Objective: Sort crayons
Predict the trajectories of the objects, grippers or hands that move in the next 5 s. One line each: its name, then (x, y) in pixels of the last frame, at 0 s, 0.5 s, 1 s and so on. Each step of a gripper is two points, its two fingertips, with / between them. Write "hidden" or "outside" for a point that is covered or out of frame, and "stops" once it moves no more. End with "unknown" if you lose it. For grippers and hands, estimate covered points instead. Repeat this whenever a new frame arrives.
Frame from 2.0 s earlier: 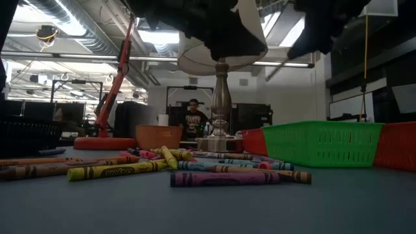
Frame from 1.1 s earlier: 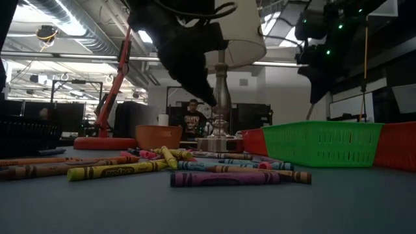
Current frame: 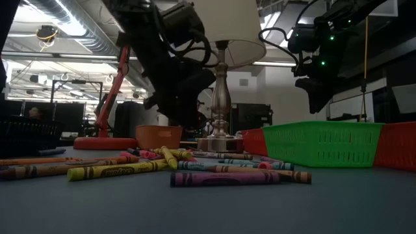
dark brown crayon: (190, 151) (190, 151) (190, 151) (189, 144) (188, 134) (178, 126) (163, 125) (162, 125) hidden hidden hidden
robot's left gripper: (192, 130)/(198, 129) (191, 137)/(198, 136) (191, 153)/(198, 153) (194, 153)/(195, 153) (193, 131)/(194, 131) (170, 120)/(170, 120) (157, 124)/(158, 124) (157, 124)/(159, 125) (187, 107)/(193, 105) (206, 106)/(213, 102) (222, 137)/(229, 134)

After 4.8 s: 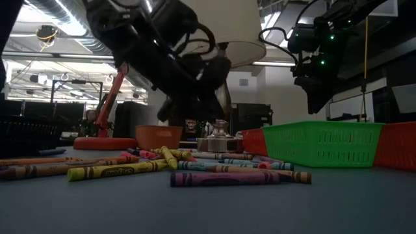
brown crayon: (234, 154) (234, 154) (234, 154) (234, 154) (231, 151) (213, 113) (169, 108) (154, 112) hidden hidden hidden
robot's left gripper: (219, 124)/(226, 120) (226, 149)/(233, 147) (230, 159)/(237, 158) (228, 160)/(231, 160) (225, 152)/(226, 152) (205, 108)/(206, 108) (153, 103)/(153, 103) (148, 107)/(149, 108) (146, 107)/(149, 109) (157, 106)/(160, 107) (160, 104)/(163, 104)
robot's right gripper: (310, 115)/(315, 114) (310, 115)/(315, 114) (310, 114)/(315, 114) (309, 115)/(314, 114) (308, 115)/(313, 115) (308, 115)/(312, 115) (303, 112)/(307, 112) (306, 111)/(308, 111) (276, 85)/(277, 88) (227, 92)/(230, 96) (214, 123)/(218, 125)

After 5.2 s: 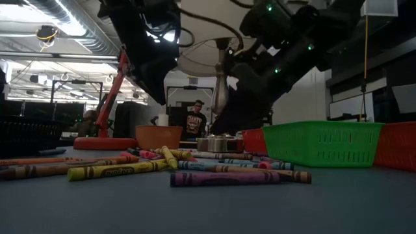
white crayon: (207, 155) (207, 155) (207, 155) (207, 155) (209, 148) (214, 131) (224, 118) (256, 123) (257, 124) (254, 132) (240, 157)
green basket: (322, 144) (331, 144) (337, 144) stops
robot's left gripper: (161, 103)/(164, 104) (162, 102)/(165, 103) (162, 102)/(165, 103) (162, 102)/(165, 103) (162, 103)/(165, 103) (158, 92)/(161, 92) (158, 84)/(160, 83) (178, 69)/(180, 67) (189, 68)/(191, 63) (213, 85)/(215, 80) (222, 110)/(226, 104)
robot's right gripper: (210, 133)/(214, 134) (214, 152)/(218, 152) (220, 158)/(224, 158) (222, 159)/(223, 159) (223, 159)/(223, 159) (225, 141)/(225, 141) (243, 96)/(243, 96) (251, 98)/(251, 98) stops

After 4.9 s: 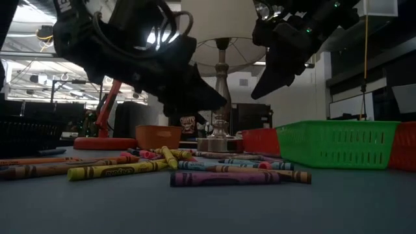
white crayon: (240, 157) (240, 157) (240, 157) (240, 157) (242, 144) (244, 128) (245, 111) (249, 101) (253, 91) (255, 88) (260, 95)
robot's left gripper: (222, 108)/(225, 103) (249, 107)/(255, 99) (238, 156)/(245, 158) (228, 166)/(234, 167) (230, 166)/(231, 167) (229, 156)/(229, 156) (238, 114)/(239, 114) (242, 98)/(243, 97) (249, 87)/(250, 86) (249, 88)/(249, 87) (244, 85)/(248, 80)
robot's right gripper: (252, 98)/(252, 98) (252, 98)/(252, 98) (252, 98)/(252, 98) (252, 98)/(252, 98) (252, 98)/(252, 98) (254, 95)/(254, 99) (258, 95)/(256, 99) (259, 96)/(256, 99) (259, 96)/(256, 99) (259, 98)/(258, 98) (263, 102)/(262, 102)

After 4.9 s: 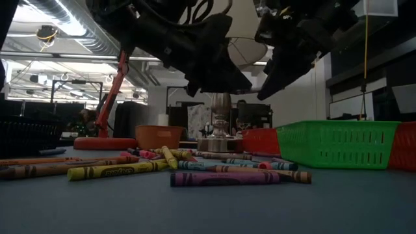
white crayon: (256, 90) (276, 117) (298, 119) hidden hidden hidden hidden hidden hidden hidden hidden
robot's left gripper: (245, 90)/(250, 85) (227, 82)/(232, 78) (220, 92)/(225, 88) (212, 103)/(216, 100) (162, 135)/(169, 134) (150, 140)/(158, 138) (142, 145)/(150, 145) (143, 145)/(151, 144) (144, 147)/(153, 147) (143, 153)/(149, 153) (141, 155)/(146, 155)
robot's right gripper: (260, 99)/(259, 100) (285, 120)/(285, 120) (306, 120)/(307, 119) (314, 122)/(315, 120) (310, 126)/(314, 123) stops

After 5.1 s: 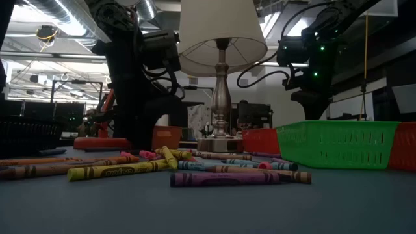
dark red crayon: (138, 153) (145, 126) (153, 100) (153, 106) hidden hidden hidden hidden hidden hidden hidden
tan crayon: (226, 156) (226, 156) (226, 156) (226, 156) (226, 156) (226, 156) (226, 156) (226, 156) (226, 156) (228, 154) (233, 148)
robot's left gripper: (141, 155)/(145, 156) (150, 136)/(150, 136) (159, 99)/(159, 99) (158, 105)/(159, 105) (154, 107)/(158, 107) (163, 103)/(167, 102) (170, 101)/(174, 100) (184, 91)/(186, 89) (217, 117)/(219, 116) (209, 163)/(211, 164) (211, 164)/(212, 164)

